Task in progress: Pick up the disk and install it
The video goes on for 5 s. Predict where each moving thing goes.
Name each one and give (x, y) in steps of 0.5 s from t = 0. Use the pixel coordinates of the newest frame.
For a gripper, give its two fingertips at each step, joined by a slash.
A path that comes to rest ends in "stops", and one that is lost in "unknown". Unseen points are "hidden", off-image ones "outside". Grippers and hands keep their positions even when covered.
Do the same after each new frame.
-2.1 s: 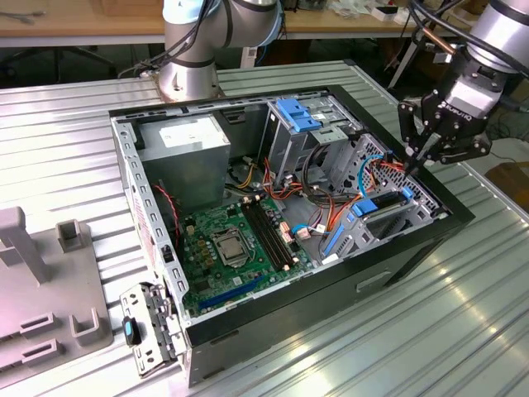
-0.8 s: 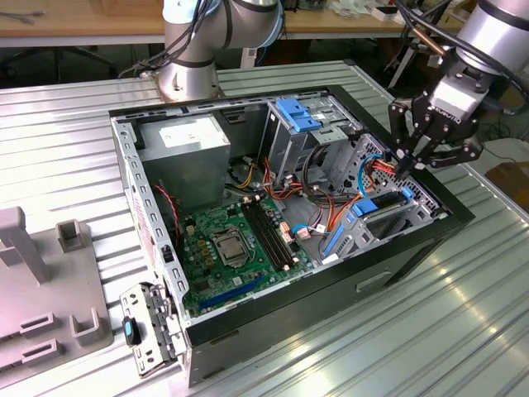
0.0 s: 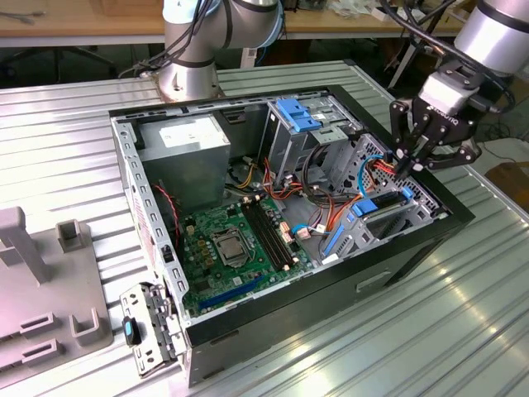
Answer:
black power connector with red and orange wires: (398, 175) (397, 176) (396, 176) (394, 178) (395, 179) (395, 180) (395, 181) (396, 182) (396, 184) stops
gripper: (403, 170)/(407, 173) (403, 171)/(406, 174) (402, 172)/(406, 175) (401, 173)/(404, 176) (400, 173)/(403, 177) (401, 174)/(404, 177) (401, 174)/(404, 177) (401, 175)/(404, 179) (401, 177)/(404, 181) (403, 182)/(406, 185) (400, 185)/(403, 188)

